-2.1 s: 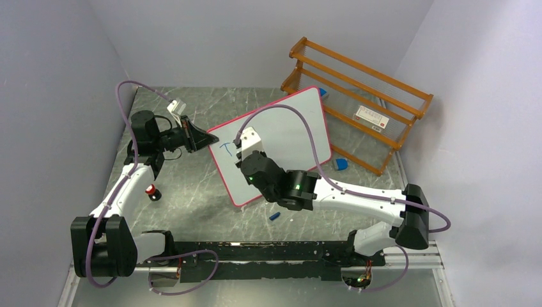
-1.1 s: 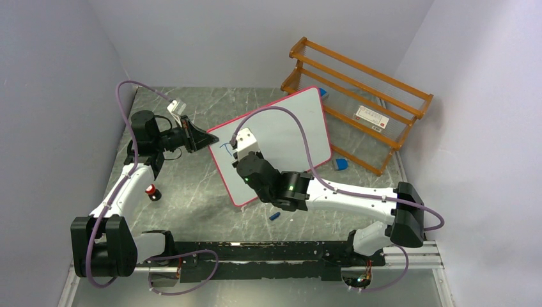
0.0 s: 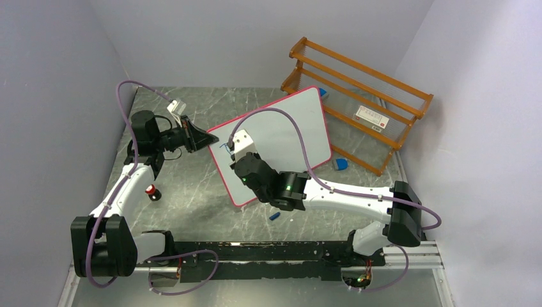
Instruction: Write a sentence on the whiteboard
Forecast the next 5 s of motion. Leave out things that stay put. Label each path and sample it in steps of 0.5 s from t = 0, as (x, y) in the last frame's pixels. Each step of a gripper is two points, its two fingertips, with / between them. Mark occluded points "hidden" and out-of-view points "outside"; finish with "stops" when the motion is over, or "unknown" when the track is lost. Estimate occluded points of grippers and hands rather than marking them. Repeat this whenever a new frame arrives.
white marker pen: (235, 163) (236, 164) (237, 165) (238, 161) (237, 160) (236, 161) (243, 158) stops
robot's right gripper: (241, 160)/(242, 159) (242, 162)/(244, 161) (246, 161)/(248, 160) (246, 157)/(248, 156) (244, 156)/(246, 155) (243, 157)/(244, 156) (246, 154)/(248, 153) (255, 152)/(256, 151) stops

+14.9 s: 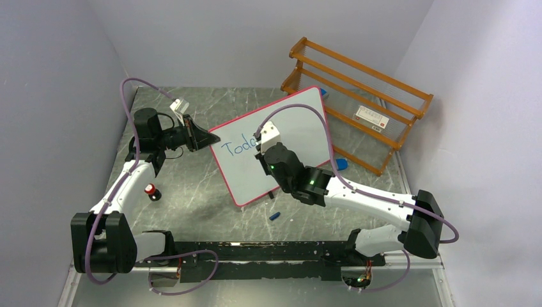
white marker pen: (259, 154) (259, 153) (259, 153) (263, 154) (267, 151) (265, 150) (264, 149) (266, 151) (268, 151) (271, 148) (269, 146)

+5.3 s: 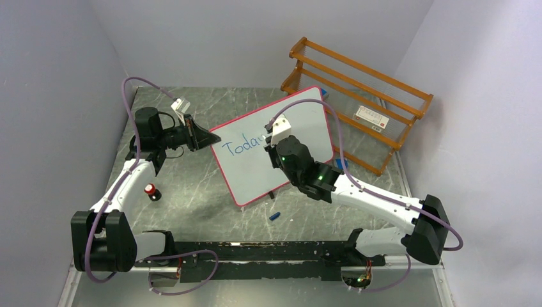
white marker pen: (268, 146) (269, 148) (270, 151) (271, 155) (277, 147) (275, 140) (272, 137) (275, 137) stops
robot's right gripper: (270, 144)/(272, 143) (271, 146)/(273, 145) (272, 152)/(274, 151) (272, 156)/(273, 155) (281, 144)/(282, 143) (276, 136)/(278, 135) (274, 135)/(275, 134) (274, 136)/(275, 135) (279, 135)/(281, 135) stops

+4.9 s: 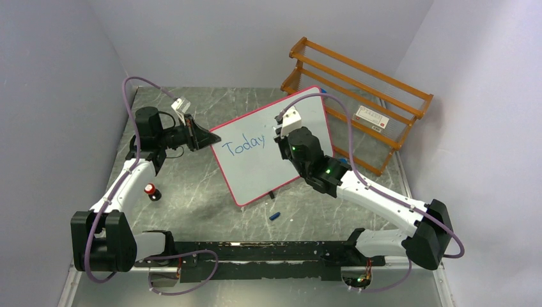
white marker pen: (279, 137) (278, 139) (278, 140) (281, 143) (280, 145) (286, 145) (292, 146) (296, 144) (298, 139) (299, 134) (299, 131)
robot's right gripper: (280, 136)/(282, 135) (278, 136)/(280, 135) (279, 140)/(281, 140) (283, 143)/(285, 143) (280, 145)/(281, 144) (285, 141)/(287, 140) (294, 143)/(296, 142) (297, 144)/(299, 143) (301, 137)/(302, 137) (299, 133)/(301, 132) (299, 131)/(301, 130)

